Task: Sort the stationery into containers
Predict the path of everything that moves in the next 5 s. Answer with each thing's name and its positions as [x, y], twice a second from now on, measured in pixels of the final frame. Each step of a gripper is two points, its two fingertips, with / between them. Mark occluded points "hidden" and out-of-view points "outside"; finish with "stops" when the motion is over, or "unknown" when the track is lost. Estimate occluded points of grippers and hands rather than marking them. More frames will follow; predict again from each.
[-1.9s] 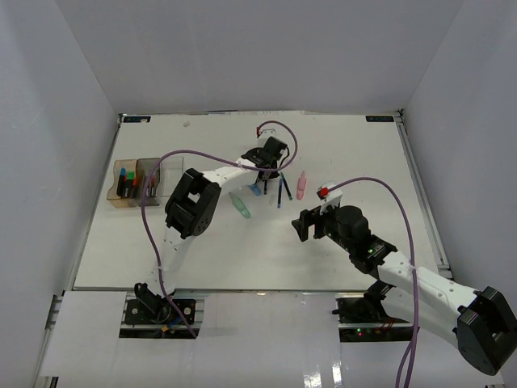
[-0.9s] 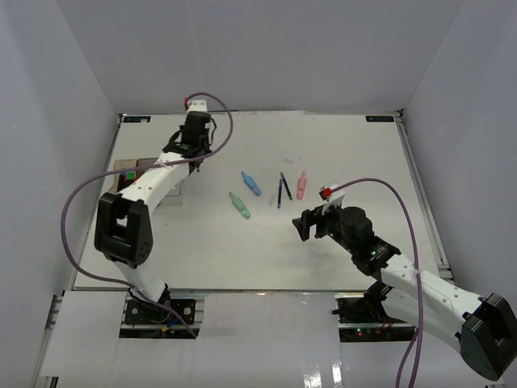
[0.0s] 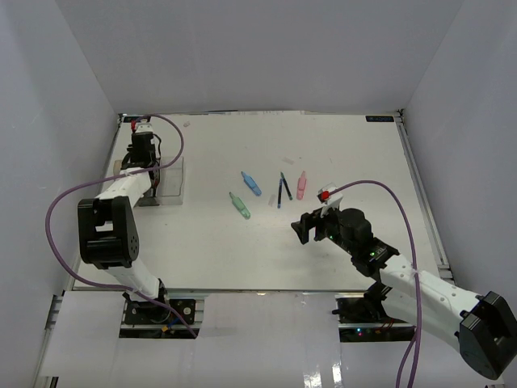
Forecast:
dark green pen: [286, 186] [286, 186] [286, 186] [286, 186] [287, 186] [289, 178] [275, 191] [271, 192] [253, 187] [228, 177] [206, 178]
robot's left gripper: [137, 168]/[144, 168] [138, 162]/[163, 154] [156, 174]/[178, 166] [160, 174]/[182, 165] [163, 174]/[184, 165] [193, 174]/[211, 167] [251, 182]/[268, 180] [269, 188]/[280, 186] [275, 186]/[277, 186] [227, 169]/[229, 169] [205, 171]/[207, 171]
robot's right gripper: [292, 223]/[312, 212] [286, 213]/[309, 203] [284, 188]/[295, 184] [285, 188]/[294, 184] [288, 190]/[291, 189] [293, 187]/[295, 186] [276, 197]/[278, 196] [272, 198]/[274, 196] [270, 200]/[276, 195] [264, 203]/[285, 193] [262, 192]/[280, 189]

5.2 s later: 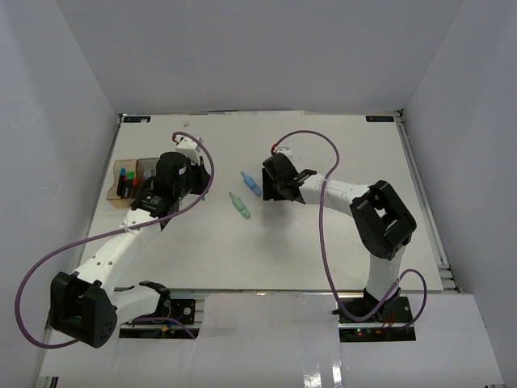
dark green pen: [203, 183] [204, 183] [208, 185] [219, 193] [228, 198] [231, 199] [231, 198] [231, 198] [231, 199] [232, 198] [234, 193]
clear pen cap: hidden hidden hidden [262, 167] [249, 159] [233, 163] [229, 168] stops
robot's left gripper: [207, 176]/[209, 176] [210, 176]/[212, 176] [212, 178]/[214, 178] [230, 186]/[231, 187] [240, 195]/[241, 196] [243, 197]/[244, 198] [244, 196]/[245, 197] [244, 196]/[245, 198] [244, 197]/[244, 199] [245, 194]/[245, 196] [246, 190]/[247, 191]
robot's right gripper: [267, 194]/[283, 193] [271, 197]/[281, 198] [274, 197]/[278, 197] [269, 184]/[272, 184] [248, 157]/[251, 155] [231, 162]/[233, 160] [228, 168]/[229, 165] stops

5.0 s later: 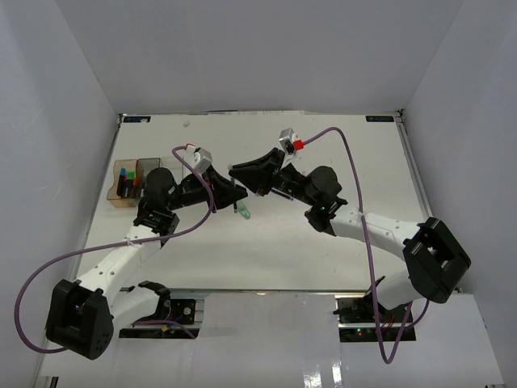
robot's right gripper: [229, 170]/[230, 168] [229, 176]/[232, 170] [231, 190]/[239, 174] [239, 179]/[254, 160] [223, 163]/[239, 146] [220, 169]/[230, 159] [219, 169]/[229, 159] [220, 166]/[228, 158] [222, 164]/[224, 162] [222, 167]/[224, 165] [222, 171]/[224, 170]

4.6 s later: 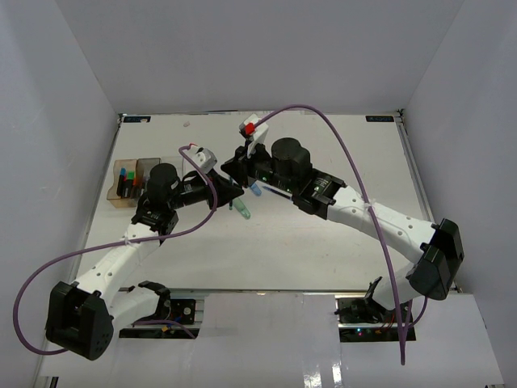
dark green pen: [231, 189] [229, 194] [226, 198] [225, 199] [225, 194] [225, 189] [225, 188] [225, 188] [226, 194] [227, 197] [228, 199]
robot's left gripper: [242, 188]/[243, 189] [241, 191]/[242, 193] [237, 196]/[238, 197] [235, 194]/[236, 196] [236, 190]/[237, 191] [235, 183]/[236, 185] [235, 182]/[237, 183] [236, 183]/[237, 184] [237, 191]/[238, 192] [237, 196]/[238, 197] [238, 197]/[239, 199]
robot's right gripper: [222, 167]/[224, 165] [222, 172]/[224, 170] [219, 177]/[221, 175] [216, 176]/[218, 174] [216, 172]/[218, 170] [216, 167]/[218, 165] [217, 166]/[219, 165] [216, 167]/[218, 166] [216, 175]/[218, 173] [216, 180]/[217, 178] [215, 184]/[216, 182]

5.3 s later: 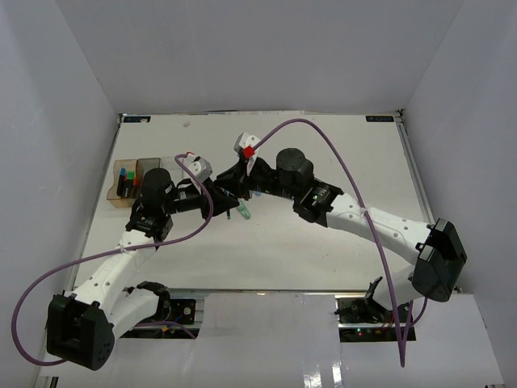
dark green pen: [227, 199] [227, 201] [227, 198] [226, 190] [226, 182] [226, 177] stops
robot's left gripper: [238, 197]/[238, 199] [237, 200]/[238, 201] [238, 199]/[239, 201] [240, 195]/[240, 197] [240, 188]/[241, 190] [238, 176]/[239, 177] [239, 176]/[240, 178] [239, 177]/[240, 178] [240, 177]/[241, 179] stops
robot's right gripper: [216, 186]/[217, 183] [217, 186]/[218, 183] [219, 184]/[220, 182] [223, 189]/[228, 182] [229, 192]/[238, 180] [232, 210]/[240, 198] [232, 179]/[242, 166] [218, 170]/[228, 158] [220, 164]/[222, 161] [220, 164]/[222, 161] [221, 158]/[223, 156]

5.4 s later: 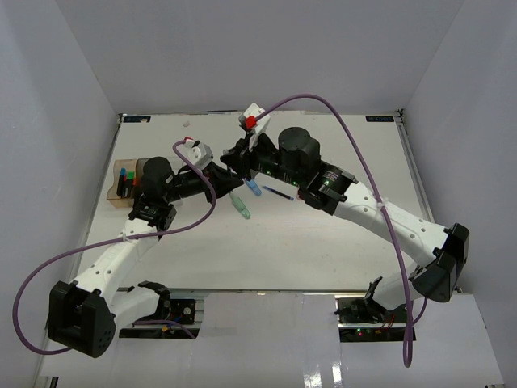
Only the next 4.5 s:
dark green pen: [229, 172] [209, 174] [188, 176] [168, 178] [149, 180] [149, 183] [149, 184] [149, 184] hidden hidden
robot's left gripper: [243, 179]/[243, 180] [243, 179]/[244, 181] [240, 172]/[241, 173] [185, 174]/[187, 174] [146, 181]/[148, 180] [144, 188]/[150, 187] [142, 182]/[157, 178] [152, 170]/[174, 164] [161, 172]/[181, 167] [163, 171]/[183, 167]
robot's right gripper: [221, 157]/[224, 154] [222, 167]/[237, 151] [258, 172]/[282, 154] [275, 210]/[297, 195] [276, 219]/[295, 204] [274, 220]/[292, 204] [275, 220]/[293, 204] [275, 197]/[293, 184] [280, 202]/[289, 193] [286, 200]/[289, 197]

